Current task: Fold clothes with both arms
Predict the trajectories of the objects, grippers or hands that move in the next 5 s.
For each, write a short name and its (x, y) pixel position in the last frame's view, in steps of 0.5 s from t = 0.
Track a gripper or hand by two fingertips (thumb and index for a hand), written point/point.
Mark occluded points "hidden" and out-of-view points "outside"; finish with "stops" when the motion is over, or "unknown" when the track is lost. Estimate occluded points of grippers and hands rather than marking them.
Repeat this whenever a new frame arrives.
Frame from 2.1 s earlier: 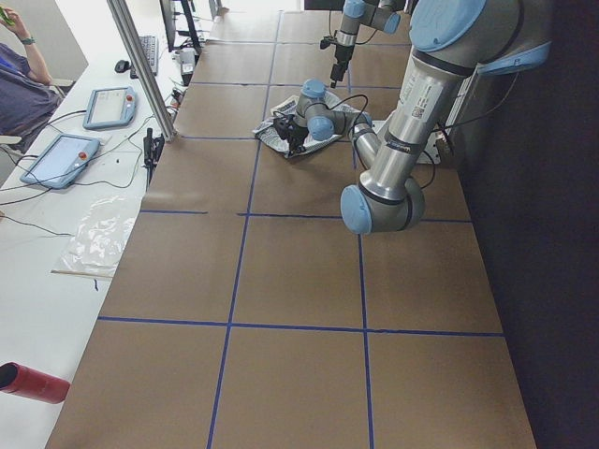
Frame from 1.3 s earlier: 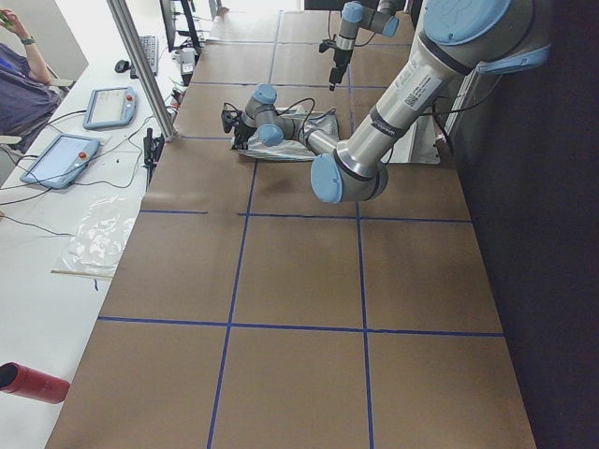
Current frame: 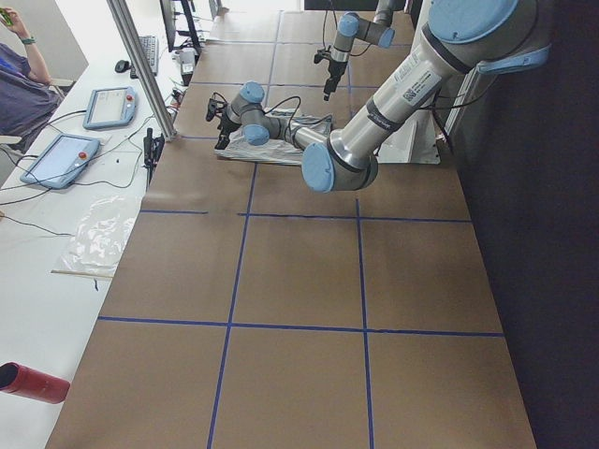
robot's left gripper: (218, 149)/(220, 131) (232, 148)/(236, 130) (237, 149)/(242, 131) stops
robot's right gripper: (327, 102)/(333, 94) (323, 116)/(328, 104) (323, 121)/(327, 108) (324, 122)/(327, 109) (323, 120)/(326, 107) (322, 114)/(324, 100) (319, 114)/(320, 101) (315, 119)/(315, 108) (314, 122)/(314, 116) stops

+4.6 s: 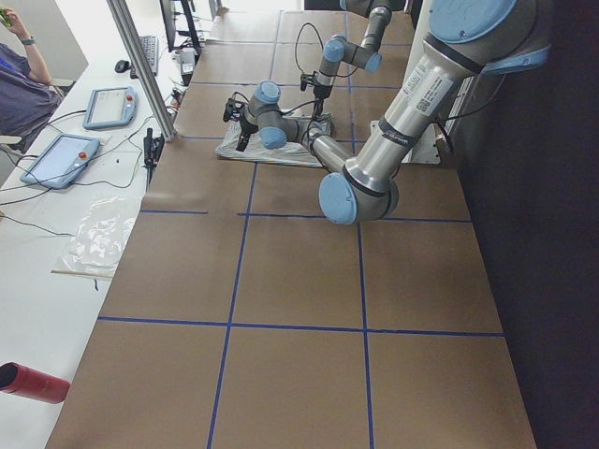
hand on the right: (4, 21)/(3, 9) (4, 21)/(3, 9) (4, 21)/(3, 9) (11, 52)/(8, 48) (19, 85)/(13, 89) (21, 92)/(14, 98) stops
robot's right gripper: (314, 122)/(314, 119) (315, 122)/(315, 120) (316, 122)/(316, 119) (317, 122)/(317, 120) (316, 118)/(316, 118) (317, 113)/(317, 113) (318, 112)/(318, 112) (309, 111)/(309, 102) (292, 114)/(293, 100) stops

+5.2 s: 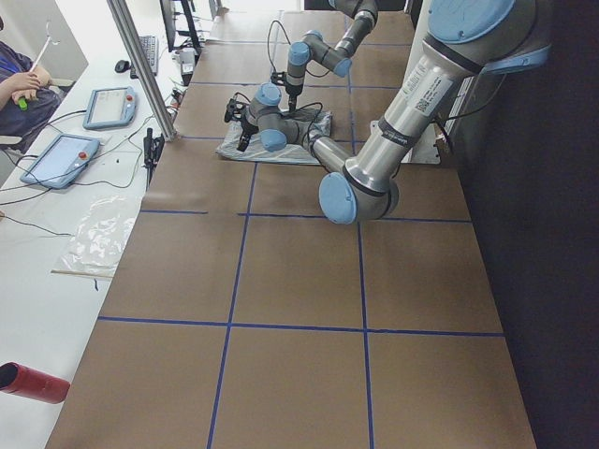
robot's left gripper: (239, 150)/(245, 132) (239, 149)/(245, 131) (239, 148)/(245, 130) (239, 144)/(245, 125) (239, 142)/(246, 123) (240, 141)/(246, 123) (241, 139)/(247, 120) (242, 137)/(248, 117) (243, 137)/(249, 117) (249, 140)/(253, 120) (283, 154)/(279, 134)
robot's right gripper: (292, 118)/(292, 103) (287, 106)/(288, 92) (278, 99)/(278, 86) (262, 112)/(263, 98) (257, 115)/(258, 101) (261, 121)/(261, 106) (262, 120)/(262, 106) (257, 111)/(257, 96) (252, 102)/(251, 87) (254, 99)/(255, 86) (281, 91)/(283, 81)

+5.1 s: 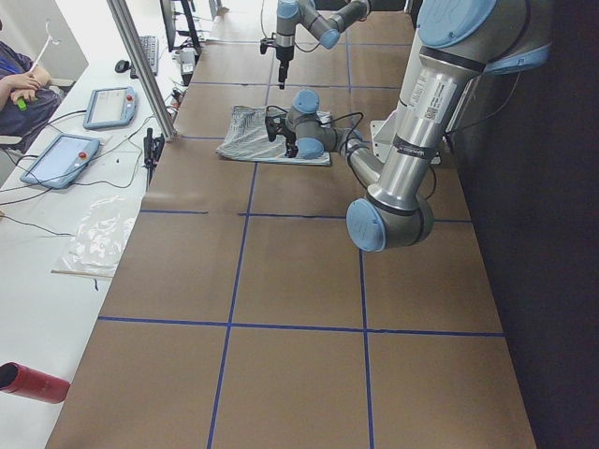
hand on the left: (33, 74)/(40, 83) (35, 76)/(43, 85) (40, 79)/(47, 88) (46, 84)/(53, 92) (49, 88)/(57, 95) (52, 93)/(60, 99) stops
hand on the right: (22, 94)/(15, 102) (23, 96)/(17, 103) (29, 99)/(22, 106) (37, 103)/(30, 110) (40, 107)/(35, 115) (43, 111)/(39, 120) (45, 113)/(42, 123) stops
robot's left gripper: (288, 155)/(283, 135) (322, 156)/(314, 140) (327, 163)/(319, 148) (327, 166)/(319, 151) (328, 168)/(319, 154) (327, 167)/(320, 154) (328, 165)/(324, 159) (325, 161)/(325, 160) (325, 155)/(325, 155) stops
robot's right gripper: (283, 90)/(286, 81) (295, 90)/(298, 81) (296, 91)/(299, 82) (296, 91)/(299, 82) (296, 91)/(299, 82) (296, 91)/(299, 82) (296, 91)/(300, 82) (296, 91)/(300, 82) (303, 98)/(310, 89) (314, 115)/(327, 108) (315, 124)/(330, 117)

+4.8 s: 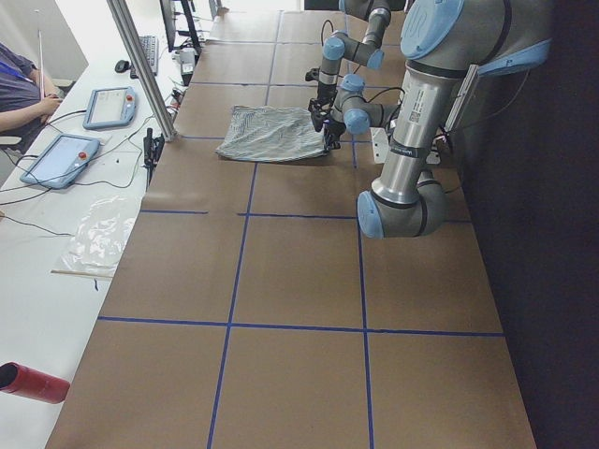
striped shirt: (275, 134) (275, 134) (275, 134) (275, 134) (275, 134) (275, 134) (275, 134) (276, 134) (276, 134) (278, 134) (293, 133)
robot's left gripper: (326, 153)/(326, 152) (326, 153)/(325, 152) (326, 153)/(326, 152) (326, 153)/(326, 152) (326, 152)/(326, 152) (326, 152)/(326, 152) (326, 152)/(326, 152) (326, 152)/(326, 151) (326, 152)/(326, 151) (327, 149)/(327, 148) (346, 137)/(346, 136)
robot's right gripper: (315, 120)/(330, 114) (315, 124)/(330, 117) (318, 125)/(333, 118) (318, 126)/(333, 119) (317, 127)/(332, 120) (317, 128)/(332, 120) (318, 128)/(331, 122) (321, 128)/(328, 124) (324, 126)/(325, 125) (325, 123)/(326, 122) (343, 117)/(344, 116)

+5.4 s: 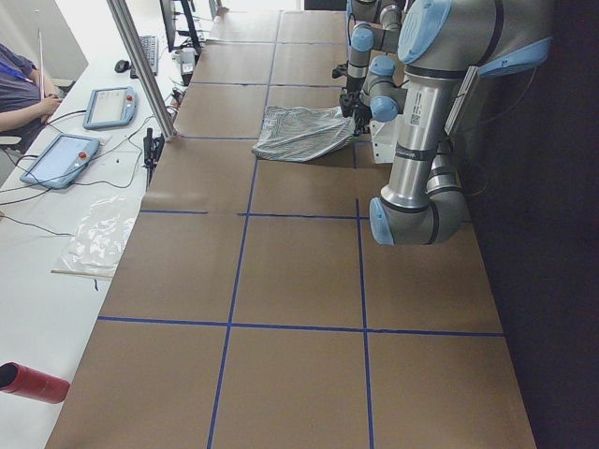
striped shirt: (303, 132) (296, 132) (289, 133) stops
robot's left gripper: (355, 136)/(355, 135) (335, 129)/(334, 128) (266, 134)/(264, 129) (232, 154)/(231, 136) (240, 151)/(241, 132) (241, 155)/(242, 135) (240, 158)/(241, 138) (240, 157)/(241, 137) (240, 155)/(241, 135) (235, 158)/(237, 138) (199, 192)/(209, 171)
robot's right gripper: (351, 117)/(351, 117) (331, 111)/(332, 110) (285, 104)/(286, 103) (249, 106)/(261, 100) (246, 95)/(259, 88) (271, 110)/(281, 98) (286, 122)/(292, 107) (285, 116)/(288, 100) (275, 102)/(276, 86) (265, 77)/(265, 62) (274, 35)/(273, 23)

